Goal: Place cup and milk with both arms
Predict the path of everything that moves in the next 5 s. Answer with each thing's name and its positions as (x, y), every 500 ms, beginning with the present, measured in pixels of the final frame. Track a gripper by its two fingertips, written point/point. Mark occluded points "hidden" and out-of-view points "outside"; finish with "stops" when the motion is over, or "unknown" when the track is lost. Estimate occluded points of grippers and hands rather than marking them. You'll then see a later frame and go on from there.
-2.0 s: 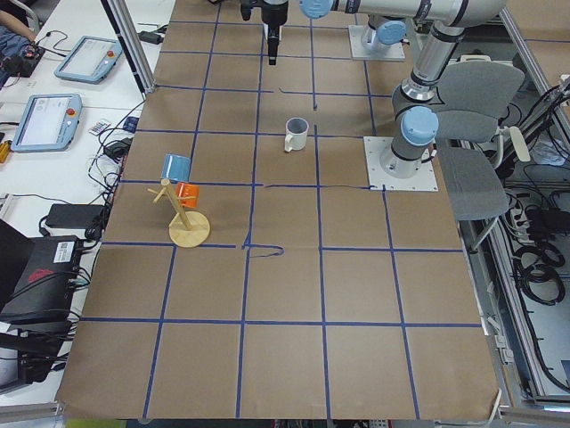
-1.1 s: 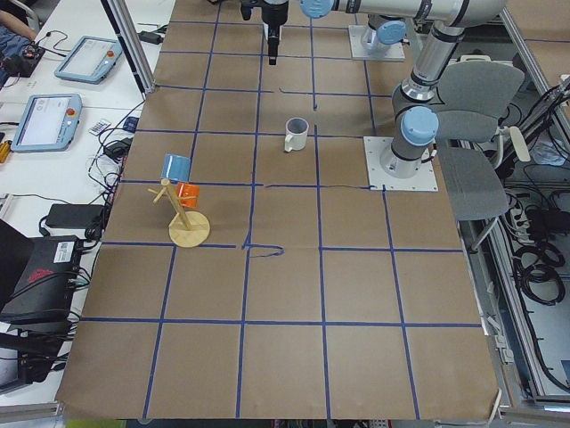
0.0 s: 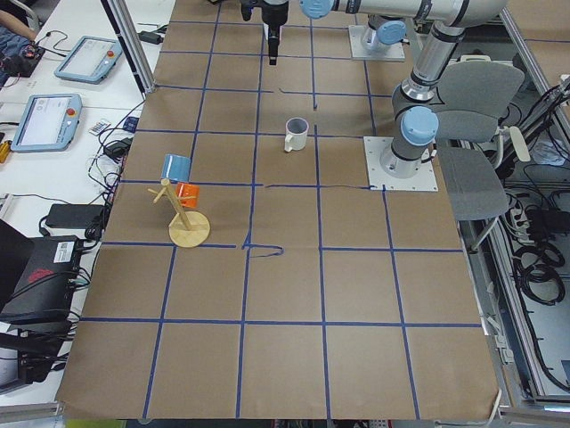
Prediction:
white mug: (297, 135) (297, 135) (297, 135) (297, 135) (297, 135) (297, 135) (297, 135) (297, 135) (297, 135) (294, 130) (288, 119)
robot's left gripper: (273, 66)/(274, 49) (273, 66)/(274, 49) (273, 66)/(274, 49) (274, 67)/(275, 50) (274, 68)/(275, 51) (275, 68)/(275, 51) (274, 71)/(274, 54) (285, 93)/(285, 76) (292, 116)/(292, 99) (299, 126)/(300, 113) (297, 123)/(297, 121)

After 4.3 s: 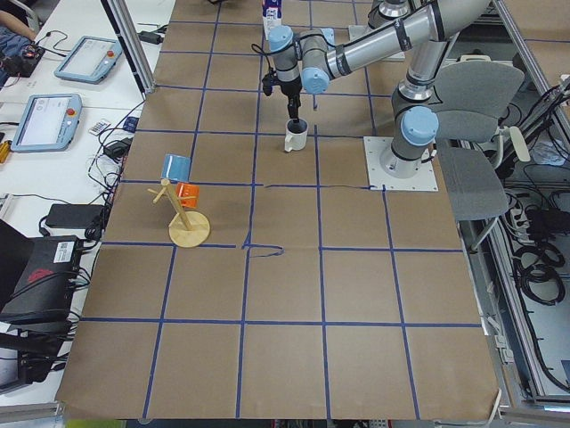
white mug: (297, 135) (291, 124) (285, 113) (281, 101) (289, 83) (292, 82) stops
robot's left gripper: (297, 123)/(298, 108) (299, 126)/(300, 118) (290, 117)/(290, 117) (280, 90)/(280, 90) (287, 72)/(287, 72) (295, 73)/(293, 68) (288, 66)/(284, 52) (276, 55)/(275, 38) (279, 63)/(279, 47) (277, 66)/(277, 49) (275, 66)/(276, 49)
robot's right gripper: outside outside outside outside outside outside outside outside outside outside (267, 5)/outside

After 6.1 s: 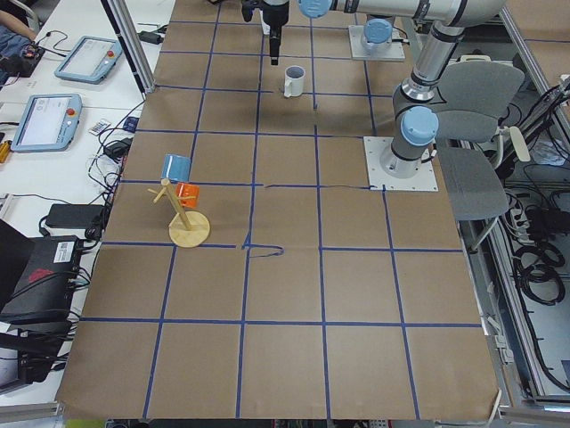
blue and white milk carton: (270, 13) (276, 26) (282, 40) (288, 51) (289, 54) stops
robot's right gripper: outside (266, 10)/(265, 6) (274, 34)/(275, 30) (280, 43)/(281, 39) (282, 46)/(283, 42) (284, 48)/(284, 44) (284, 49)/(285, 42) (279, 44)/(279, 32) (258, 2)/outside outside outside

